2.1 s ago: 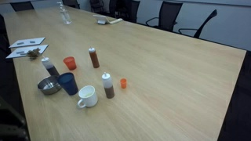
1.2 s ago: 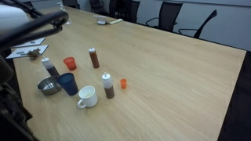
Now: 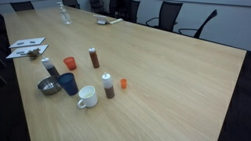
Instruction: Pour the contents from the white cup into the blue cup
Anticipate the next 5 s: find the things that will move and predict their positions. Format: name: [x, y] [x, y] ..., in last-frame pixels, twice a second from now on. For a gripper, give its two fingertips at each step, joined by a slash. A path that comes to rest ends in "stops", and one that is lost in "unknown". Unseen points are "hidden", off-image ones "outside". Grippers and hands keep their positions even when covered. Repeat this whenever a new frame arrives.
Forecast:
gripper: [2, 84]/[2, 69] [2, 85]/[2, 70] [39, 98]/[32, 83] [52, 112]/[44, 97] [51, 113]/[44, 97] [66, 112]/[57, 98] [82, 109]/[70, 100] [82, 109]/[71, 100] [82, 110]/[71, 101] [82, 108]/[72, 99] [87, 110]/[77, 101]

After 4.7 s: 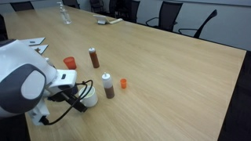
white mug: [88, 97] [88, 97] [91, 95] [87, 95] [84, 94] [81, 93] [77, 90] [72, 89] [67, 89] [65, 85] [67, 82]
gripper: [85, 109]/[74, 100] [89, 109]/[81, 103] [88, 106]/[86, 104] [87, 104]/[86, 103] [81, 105]/[79, 104] [74, 104]/[72, 103] [72, 102]/[71, 101] [64, 101]/[62, 100] [60, 98]/[58, 98] [58, 92]/[56, 93] [61, 89]/[58, 90]

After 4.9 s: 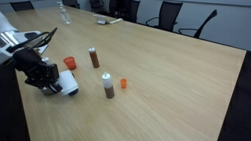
white mug: [67, 83] [66, 81] [65, 81] [65, 81] [63, 80] [63, 78] [65, 76] [69, 73] [69, 73] [69, 72] [70, 70]
gripper: [61, 89]/[58, 91] [60, 86]/[58, 88] [60, 86]/[58, 87] [60, 86]/[58, 87] [58, 85]/[56, 86] [59, 81]/[57, 83] [62, 77]/[60, 79] [68, 72]/[66, 74] [68, 72]/[66, 74] [67, 70]/[65, 72] [69, 68]/[67, 70]

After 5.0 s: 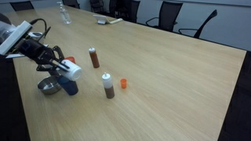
white mug: [70, 70] [70, 69] [71, 67] [70, 67] [69, 67] [69, 67] [69, 67] [70, 68] [71, 76] [62, 97] [54, 116]
gripper: [69, 68]/[67, 70] [69, 65]/[67, 68] [69, 64]/[67, 66] [67, 63]/[66, 66] [66, 63]/[65, 65] [65, 61]/[64, 63] [64, 62]/[63, 64] [67, 63]/[66, 65] [66, 73]/[64, 75] [53, 102]/[50, 104] [45, 123]/[43, 123]

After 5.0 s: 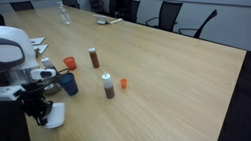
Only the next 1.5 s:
white mug: [54, 116] [58, 106] [64, 98] [66, 96]
gripper: [45, 123]/[43, 123] [48, 114]/[46, 113] [56, 104]/[52, 101] [59, 106]/[47, 99]

